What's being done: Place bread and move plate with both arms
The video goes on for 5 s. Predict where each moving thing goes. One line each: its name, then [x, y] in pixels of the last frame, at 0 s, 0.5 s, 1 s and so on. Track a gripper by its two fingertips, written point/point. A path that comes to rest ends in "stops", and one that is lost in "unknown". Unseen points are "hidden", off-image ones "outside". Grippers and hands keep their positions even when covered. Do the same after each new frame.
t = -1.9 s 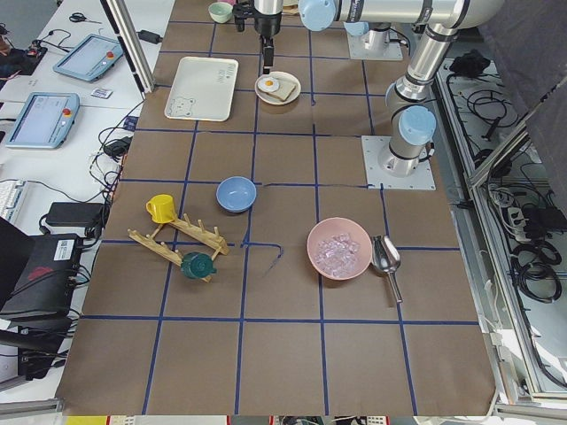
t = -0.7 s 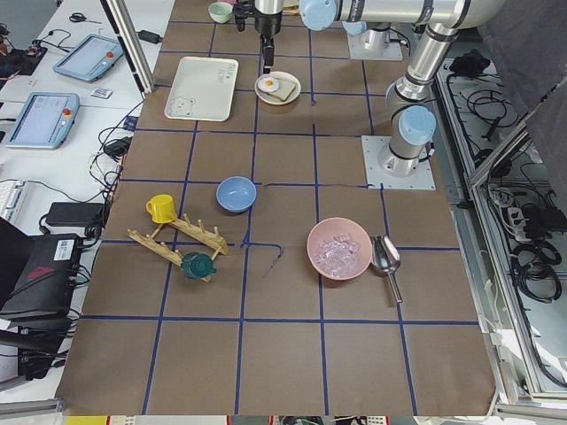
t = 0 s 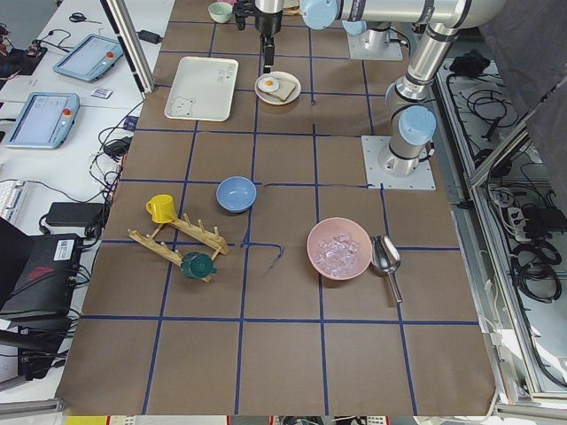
plain bread slice: hidden hidden [284, 3] [280, 9] [273, 19] [267, 28] [270, 54] [274, 74] [278, 80] [279, 84] [278, 85]
left gripper: [268, 73]/[268, 66] [267, 73]/[267, 66] [266, 73]/[267, 66] [266, 72]/[267, 66] [267, 72]/[267, 66] [267, 72]/[268, 66] [268, 74]/[268, 68] [268, 80]/[269, 74] [270, 89]/[272, 82] [274, 95]/[277, 88] [280, 98]/[284, 92]
right gripper: outside outside outside outside outside [265, 24]/[265, 19] [269, 49]/[269, 44] [272, 68]/[272, 63] [276, 74]/[276, 68] [277, 77]/[277, 71] [273, 72]/[273, 65]

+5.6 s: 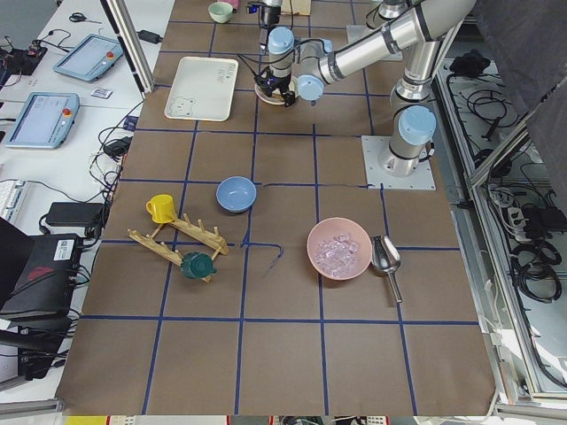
round white plate: [278, 88] [278, 88] [278, 88] [273, 88] [267, 89] [242, 77] [219, 70] [201, 78] [200, 84] stops
plain bread slice: hidden hidden hidden hidden [267, 87] [243, 74] [220, 68] [202, 76] [201, 82] stops
left gripper: [287, 106]/[291, 101] [286, 108]/[289, 102] [285, 110]/[287, 104] [284, 108]/[285, 103] [282, 104]/[283, 101] [261, 95]/[261, 92] [239, 90]/[240, 87] [219, 96]/[220, 93] [217, 101]/[219, 96] [225, 91]/[228, 85] [237, 78]/[240, 72]

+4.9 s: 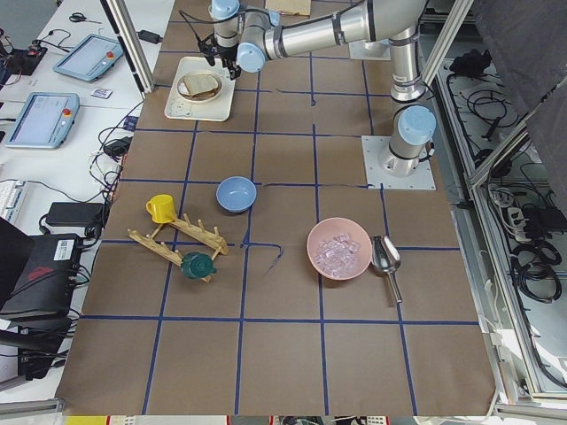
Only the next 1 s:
left gripper: [233, 80]/[237, 73] [248, 74]/[250, 68] [262, 68]/[263, 62]

